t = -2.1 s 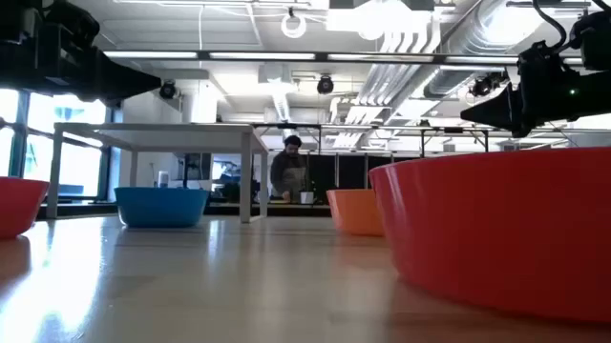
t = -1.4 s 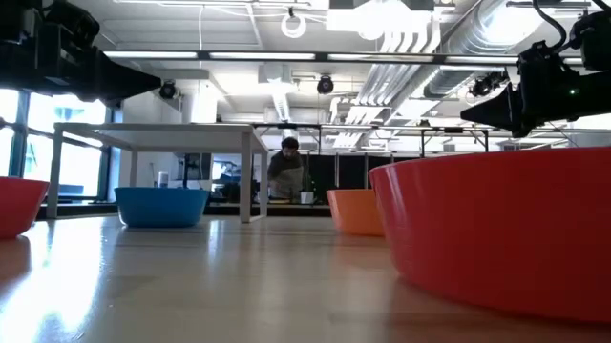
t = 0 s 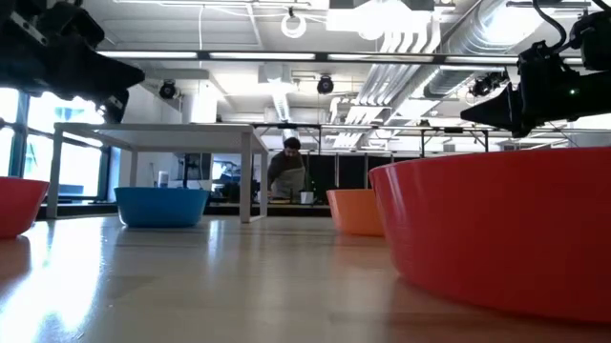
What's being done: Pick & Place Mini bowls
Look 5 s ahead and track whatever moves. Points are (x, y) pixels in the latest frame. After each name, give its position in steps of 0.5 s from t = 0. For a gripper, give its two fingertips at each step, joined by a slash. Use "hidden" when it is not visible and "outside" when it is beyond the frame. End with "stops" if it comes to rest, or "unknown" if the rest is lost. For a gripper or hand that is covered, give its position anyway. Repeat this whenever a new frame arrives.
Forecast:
red mini bowl: (17, 207) (17, 207) (17, 207) (17, 207) (17, 207) (17, 207) (22, 196) (94, 79) (181, 99) (167, 110) (152, 121)
robot's left gripper: (142, 70)/(142, 70) (163, 102)/(163, 102) (154, 115)/(152, 111) (64, 106)/(60, 89) outside outside outside (129, 52)/(129, 52) (198, 89)/(198, 89) (177, 117)/(177, 117) (164, 119)/(164, 119)

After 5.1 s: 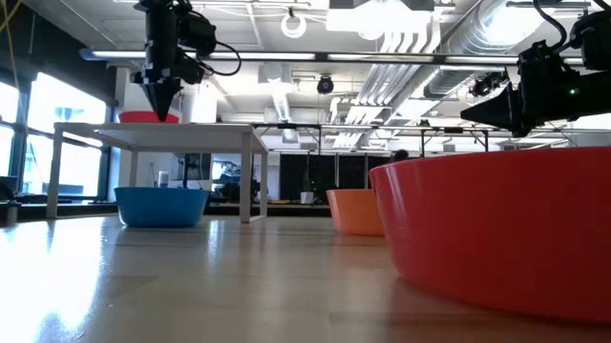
red mini bowl: (149, 123) (135, 120) (129, 119) stops
blue mini bowl: (161, 207) (161, 207) (161, 207) (161, 207) (161, 207) (161, 207) (161, 207) (161, 207) (161, 207) (177, 171) (206, 96)
robot's left gripper: (162, 119)/(162, 119) (144, 117)/(145, 117) (141, 116)/(141, 116) (137, 114)/(138, 115) (166, 81)/(169, 80) (236, 47)/(236, 46) (218, 97)/(217, 96) (175, 168)/(174, 167) (165, 205)/(165, 207) (164, 185)/(164, 185) (226, 50)/(226, 50)

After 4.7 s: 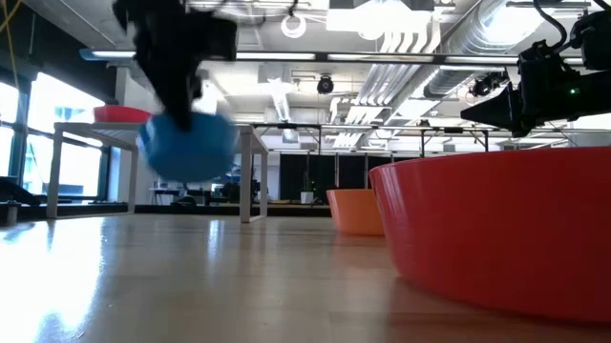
blue mini bowl: (188, 147) (218, 63) (200, 99) (188, 120) stops
robot's left gripper: (191, 125)/(191, 125) (226, 58)/(226, 57) (202, 106)/(202, 106) (191, 123)/(191, 123) (191, 114)/(192, 114) (226, 54)/(227, 53) (257, 38)/(257, 38) (232, 67)/(232, 67) (230, 76)/(230, 76) stops
robot's right gripper: (463, 116)/(463, 116) (463, 116)/(463, 116) (463, 116)/(463, 116) (463, 116)/(463, 116) (463, 116)/(463, 116) (463, 116)/(463, 116) (463, 116)/(463, 116) (462, 103)/(462, 103) (467, 69)/(467, 69) (493, 156)/(504, 157) (503, 186)/(521, 186)

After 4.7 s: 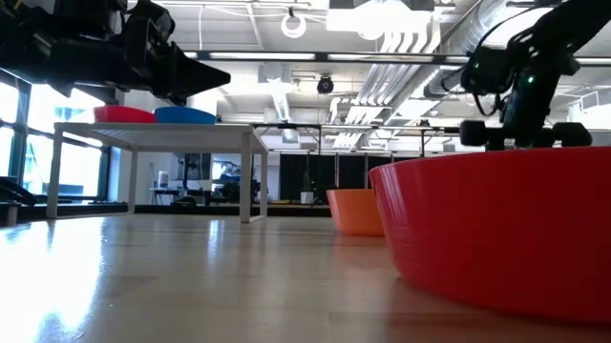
orange mini bowl: hidden hidden hidden hidden hidden hidden hidden hidden hidden (435, 143) (321, 138)
robot's right gripper: (501, 172)/(519, 173) (504, 192)/(522, 192) (511, 206)/(524, 206) (504, 196)/(504, 196) (485, 193)/(486, 193) (478, 193)/(482, 193) (442, 163)/(447, 164) (454, 199)/(457, 195) (466, 211)/(466, 211) (430, 134)/(430, 134) (298, 121)/(298, 121)

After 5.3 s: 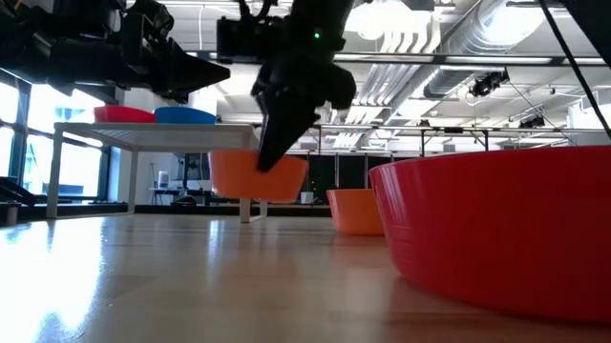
orange mini bowl: (258, 176) (243, 209) (243, 209) (243, 210) (243, 210) (243, 210) (243, 210) (238, 209) (232, 209) (247, 185) (264, 120)
robot's left gripper: (230, 70)/(230, 70) (230, 75)/(230, 75) (229, 92)/(229, 92) (232, 107)/(232, 107) (223, 114)/(223, 114) (239, 154)/(239, 150) (243, 195)/(246, 197) (244, 196)/(244, 196) (254, 196)/(257, 197) (258, 195)/(258, 195) (296, 68)/(296, 68)
robot's right gripper: (265, 169)/(265, 169) (256, 189)/(255, 187) (328, 130)/(328, 130) (380, 88)/(380, 88) (412, 93)/(412, 93) (415, 91)/(415, 91) stops

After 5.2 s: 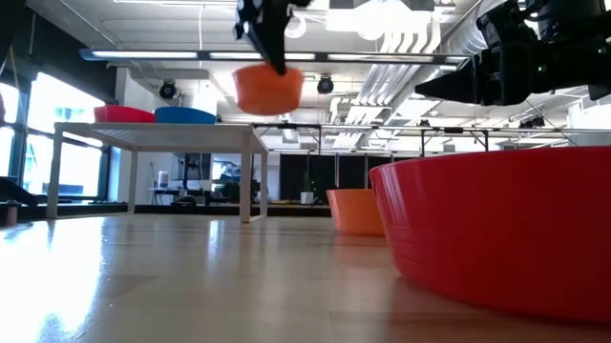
orange mini bowl: (268, 90) (261, 102) (255, 114) (248, 124) (245, 124) stops
robot's left gripper: (280, 79)/(280, 79) (265, 103)/(265, 103) (263, 114)/(263, 114) (261, 117)/(262, 117) (257, 119)/(257, 119) (255, 119)/(256, 119) (251, 116)/(257, 116) (244, 117)/(250, 117) (241, 111)/(246, 111) (254, 64)/(258, 63) (284, 54)/(284, 54)

